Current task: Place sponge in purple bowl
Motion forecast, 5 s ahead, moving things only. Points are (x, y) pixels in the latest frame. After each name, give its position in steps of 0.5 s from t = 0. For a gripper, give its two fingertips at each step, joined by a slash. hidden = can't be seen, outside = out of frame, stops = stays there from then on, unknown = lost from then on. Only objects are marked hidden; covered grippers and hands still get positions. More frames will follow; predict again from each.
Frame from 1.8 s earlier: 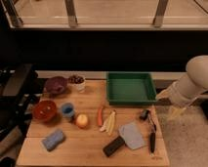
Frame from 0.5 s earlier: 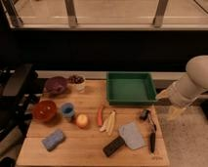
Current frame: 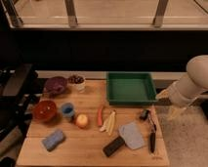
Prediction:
robot's right gripper: (170, 120)/(158, 98) (158, 122)/(145, 102) (137, 128)/(125, 108) (121, 134)/(109, 115) (121, 134)/(109, 115) (110, 135)/(101, 115) (97, 137)/(89, 118) (85, 141)/(78, 123) (76, 143)/(72, 123) (75, 143)/(71, 123) (70, 144)/(65, 126)

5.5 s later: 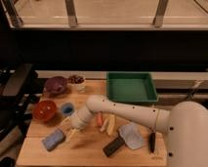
blue sponge: (54, 140) (54, 140) (52, 142) (54, 143) (63, 137) (73, 125) (77, 111) (79, 106) (80, 101) (81, 92) (73, 83)
robot's right gripper: (67, 142)/(62, 124) (64, 143)/(59, 125) (60, 145)/(56, 129) (58, 141)/(57, 136) (71, 136)/(70, 135) (82, 124)/(82, 122) (84, 105)/(84, 104) (84, 104)/(84, 103) (89, 97)/(89, 95) (88, 88)/(87, 87) (80, 79)/(80, 78)

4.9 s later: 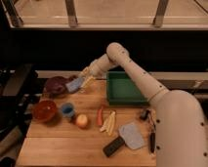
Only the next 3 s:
blue sponge: (75, 84) (70, 80) (69, 79) (69, 76) (67, 72) (61, 73) (56, 73)
robot's right gripper: (82, 81)/(82, 80) (76, 76)/(76, 75) (76, 77)/(76, 76) (76, 72)/(76, 71) (74, 69)/(74, 67) (66, 73)/(66, 65) (62, 78)/(61, 61)

